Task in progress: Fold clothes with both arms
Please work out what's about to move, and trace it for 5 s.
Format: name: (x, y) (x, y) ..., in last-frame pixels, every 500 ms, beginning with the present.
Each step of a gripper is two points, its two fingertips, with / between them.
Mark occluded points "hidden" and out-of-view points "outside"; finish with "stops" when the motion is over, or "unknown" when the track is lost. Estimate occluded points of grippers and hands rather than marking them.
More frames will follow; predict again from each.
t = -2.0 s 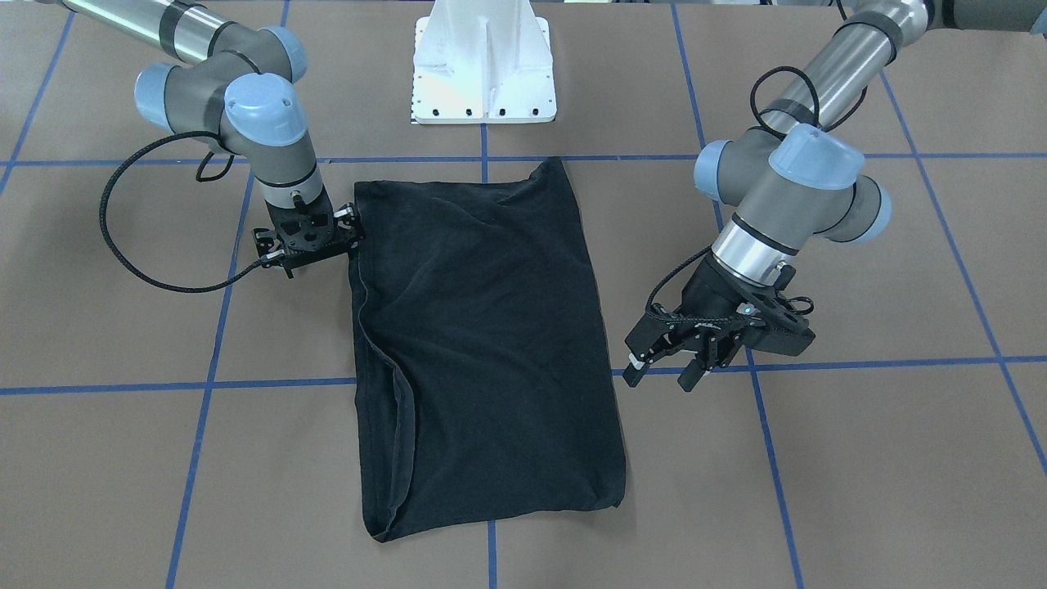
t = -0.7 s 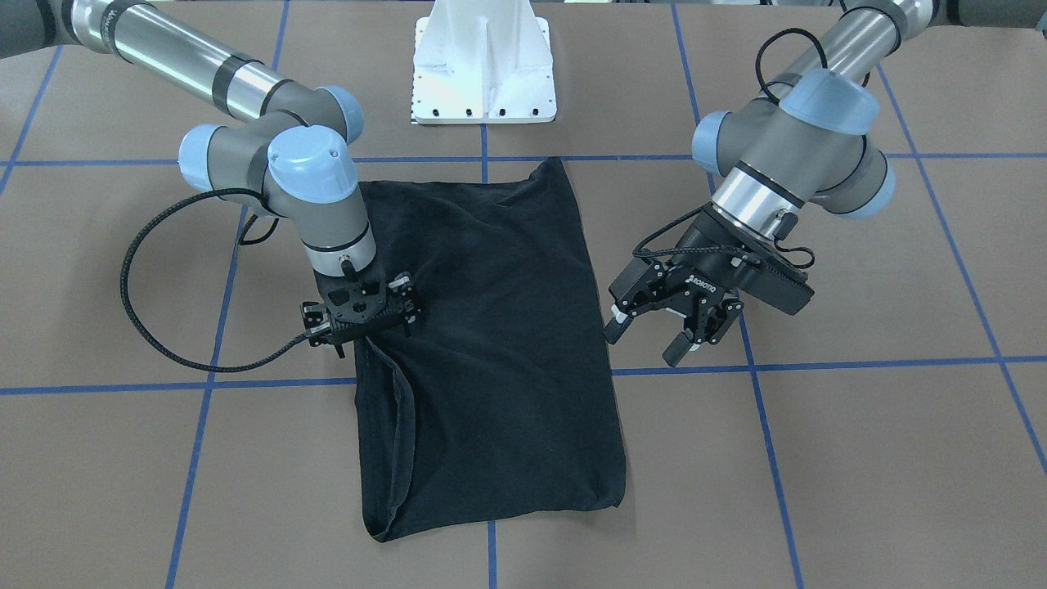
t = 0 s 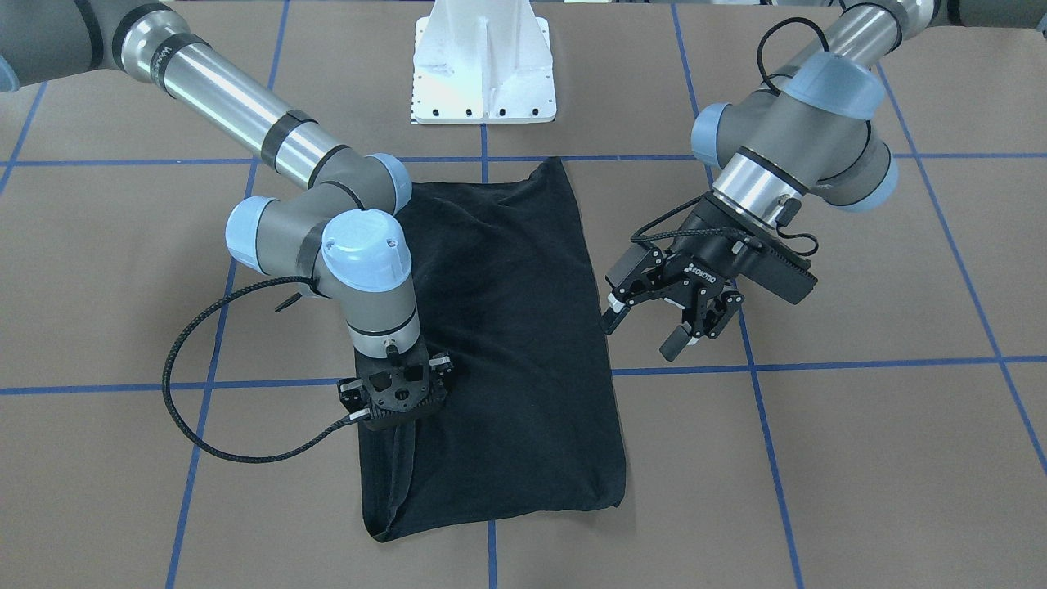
robot's left gripper: (663, 356)/(607, 331) (664, 356)/(607, 330) (663, 356)/(607, 330) (663, 356)/(607, 331) (664, 357)/(608, 332) (662, 336)/(610, 313) (628, 229)/(589, 208) (577, 167)/(546, 155) (575, 173)/(543, 168) (568, 176)/(540, 173) (566, 177)/(539, 174)
robot's right gripper: (434, 406)/(379, 423) (413, 421)/(398, 425) (396, 430)/(393, 431) (359, 438)/(353, 440) (372, 429)/(323, 448) (388, 391)/(324, 415) (367, 308)/(307, 325) (369, 258)/(314, 268) (373, 249)/(321, 259) stops

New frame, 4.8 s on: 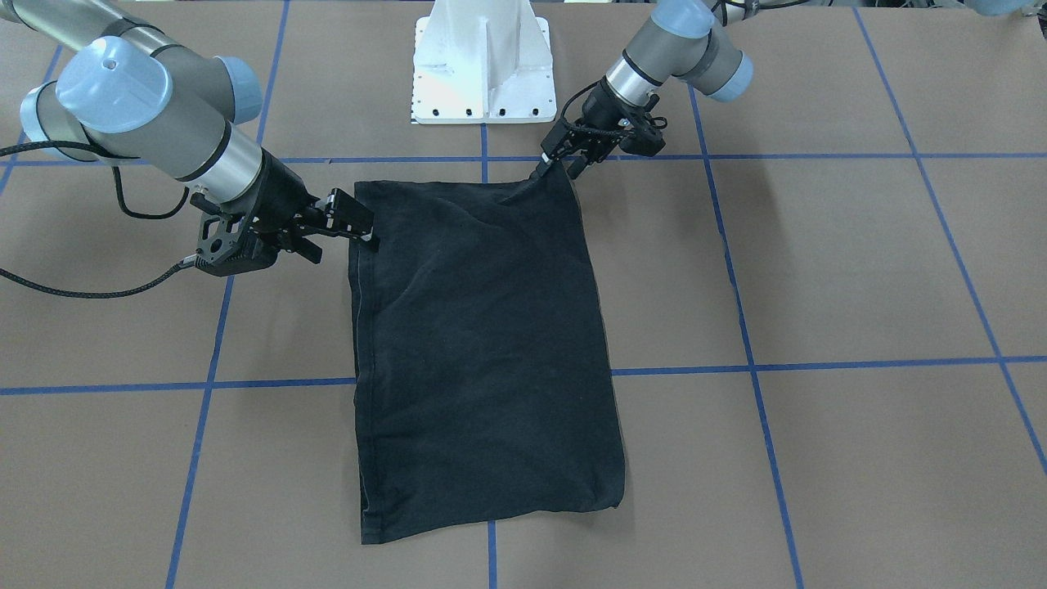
robot's left gripper: (568, 177)/(539, 174) (559, 178)/(540, 176) (546, 173)/(546, 173) (538, 149)/(538, 149) (534, 140)/(533, 140) stops
robot's right gripper: (376, 247)/(323, 258) (375, 248)/(322, 259) (372, 249)/(320, 258) (370, 227)/(324, 230) (372, 207)/(330, 209) (391, 191)/(349, 191) stops

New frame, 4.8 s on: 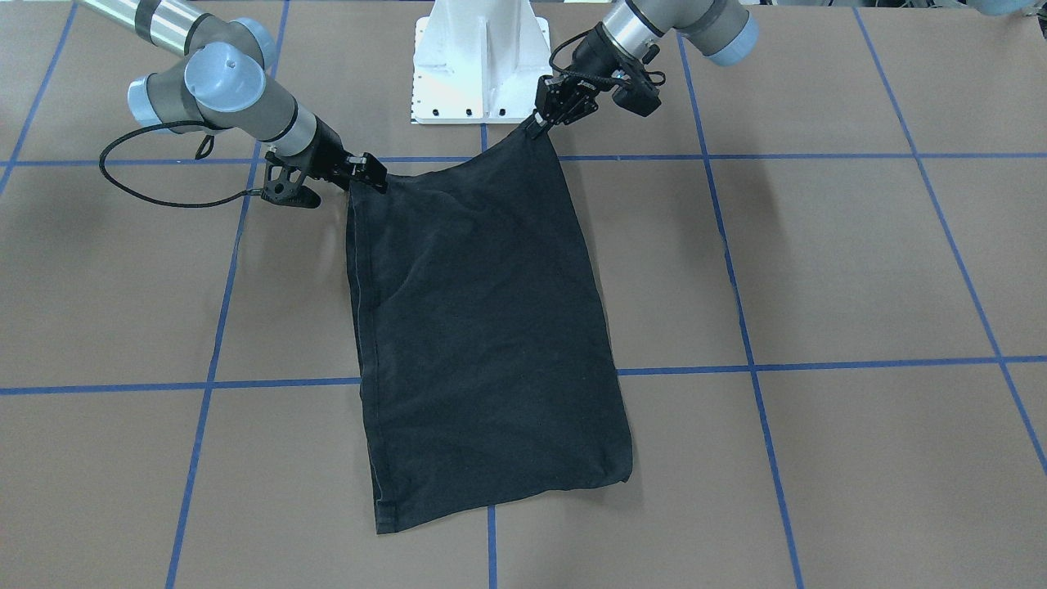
black garment: (484, 335) (485, 334) (486, 333) (483, 315) (476, 280) (475, 262) (476, 253) (478, 280) (479, 308) (481, 335) (478, 342)
robot's left gripper: (531, 137)/(531, 137) (534, 139)/(533, 139) (534, 138)/(533, 138) (536, 135)/(535, 134) (552, 112)/(551, 112) (558, 83)/(557, 83) (560, 102)/(559, 102) (567, 215)/(566, 215) (624, 327)/(623, 327) (608, 361)/(607, 361) (585, 397)/(584, 397)
robot's right gripper: (385, 189)/(350, 187) (383, 189)/(361, 187) (375, 187)/(374, 187) (370, 170)/(369, 170) (365, 122)/(365, 122) (373, 77)/(372, 77) (368, 115)/(367, 115) (364, 192)/(363, 192) (349, 290)/(349, 289) (341, 336)/(340, 336) (342, 338)/(342, 338)

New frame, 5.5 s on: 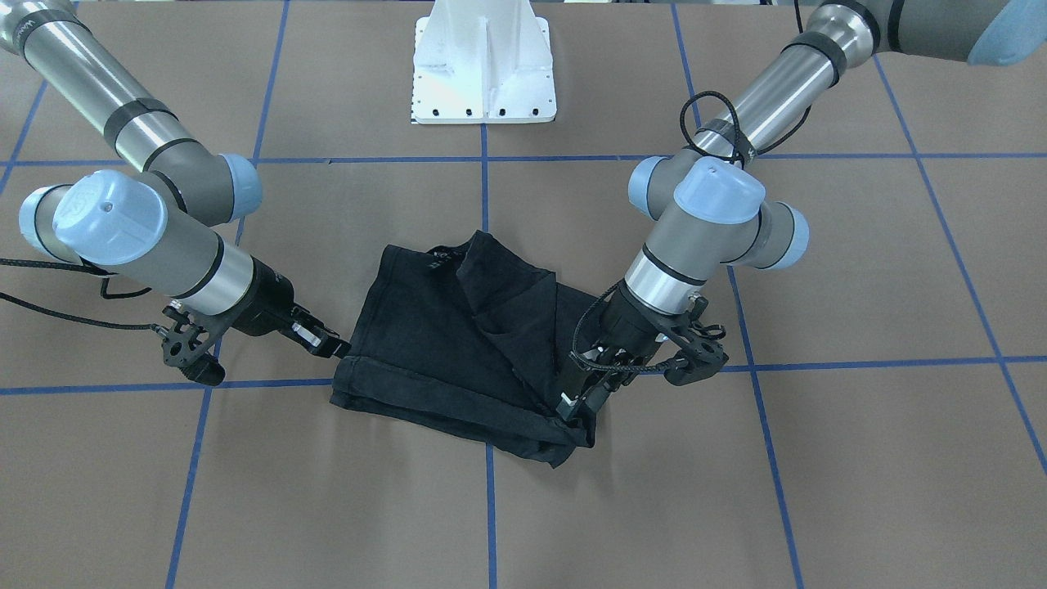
robot's left gripper: (588, 409)/(566, 414) (630, 381)/(585, 387) (717, 313)/(674, 304) (785, 285)/(740, 272) (827, 280)/(781, 267) (832, 280)/(787, 269) stops
robot's right gripper: (345, 350)/(337, 343) (366, 361)/(331, 338) (431, 343)/(383, 334) (492, 317)/(431, 323) (539, 281)/(480, 298) (569, 275)/(518, 292) (567, 279)/(530, 292) (563, 275)/(534, 286) (556, 277)/(530, 286) (549, 280)/(542, 282) (551, 277)/(549, 278)

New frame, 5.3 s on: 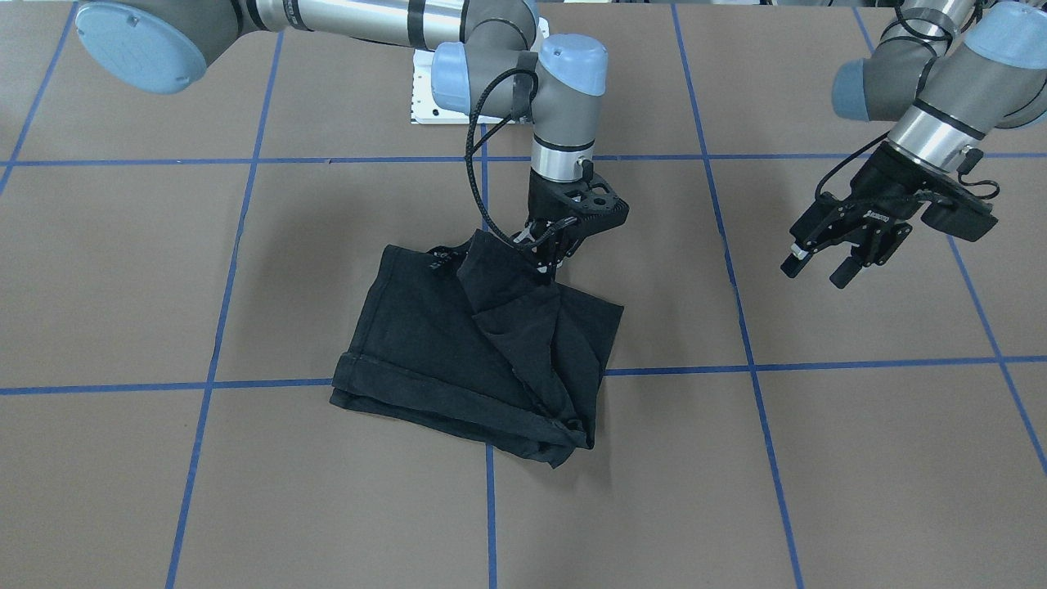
black garment: (476, 347) (465, 359) (454, 372) (442, 375) stops
robot's left gripper: (833, 285)/(787, 274) (828, 286)/(782, 275) (822, 286)/(777, 275) (820, 287)/(776, 276) (826, 285)/(781, 272) (916, 304)/(858, 291) (1040, 329)/(965, 317) outside/(1020, 337) outside/(1042, 319) outside outside
robot's right gripper: (546, 281)/(546, 282) (479, 327)/(478, 327) (371, 387)/(370, 387) (337, 403)/(335, 403) (329, 408)/(274, 426) (192, 404)/(107, 424) (96, 361)/(10, 377) (47, 362)/outside outside outside outside

